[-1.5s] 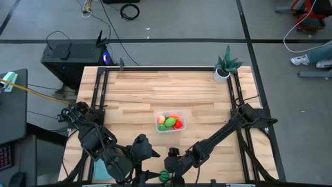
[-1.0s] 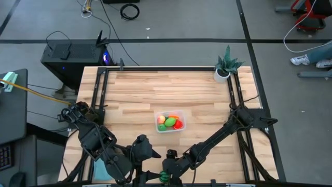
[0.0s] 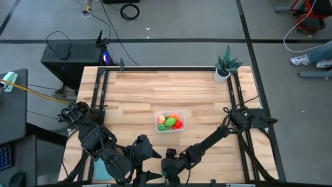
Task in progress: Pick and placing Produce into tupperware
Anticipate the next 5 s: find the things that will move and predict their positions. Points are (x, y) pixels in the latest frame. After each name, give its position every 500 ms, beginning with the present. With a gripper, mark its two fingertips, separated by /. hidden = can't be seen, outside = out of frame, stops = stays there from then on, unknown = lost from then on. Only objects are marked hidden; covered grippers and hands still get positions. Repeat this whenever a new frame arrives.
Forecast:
green striped toy watermelon: (167, 173) (164, 171) (161, 169) (159, 170) (163, 170) (164, 169) (164, 168) (165, 167) stops
robot's right gripper: (165, 179)/(164, 164) (166, 177)/(165, 162) (165, 177)/(165, 165) (163, 177)/(163, 164) (163, 179)/(161, 163) (164, 178)/(162, 162) (164, 177)/(161, 161) (162, 174)/(160, 159) (162, 173)/(161, 159) stops

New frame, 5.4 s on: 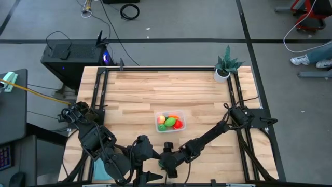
green striped toy watermelon: (164, 163) (163, 143) hidden hidden hidden hidden (179, 124) stops
robot's left gripper: (162, 158)/(163, 177) (163, 158)/(163, 177) (165, 154)/(166, 173) (167, 148)/(170, 165) (168, 147)/(170, 165) (168, 148)/(170, 165) (171, 143)/(174, 160) (176, 140)/(179, 156) (171, 113)/(171, 114) (148, 94)/(148, 95) (116, 82)/(116, 83)
robot's right gripper: (161, 169)/(160, 158) (158, 158)/(158, 147) (166, 128)/(169, 117) (175, 126)/(179, 117) (176, 127)/(181, 117) (174, 128)/(180, 116) (177, 125)/(180, 117) (188, 119)/(188, 119) (211, 110)/(211, 110) (231, 96)/(231, 96) (239, 88)/(239, 88)

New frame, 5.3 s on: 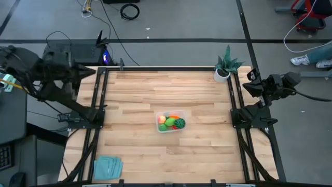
robot's left gripper: (99, 73)/(99, 73) (91, 75)/(91, 75) (92, 83)/(92, 84) (102, 91)/(102, 92) (114, 98)/(114, 99) (125, 106)/(125, 106) (128, 107)/(128, 107) stops
robot's right gripper: (243, 86)/(243, 85) (243, 85)/(243, 85) (243, 86)/(243, 85) (238, 89)/(238, 89) (224, 102)/(224, 102) (215, 111)/(215, 110) (213, 117)/(213, 116) stops

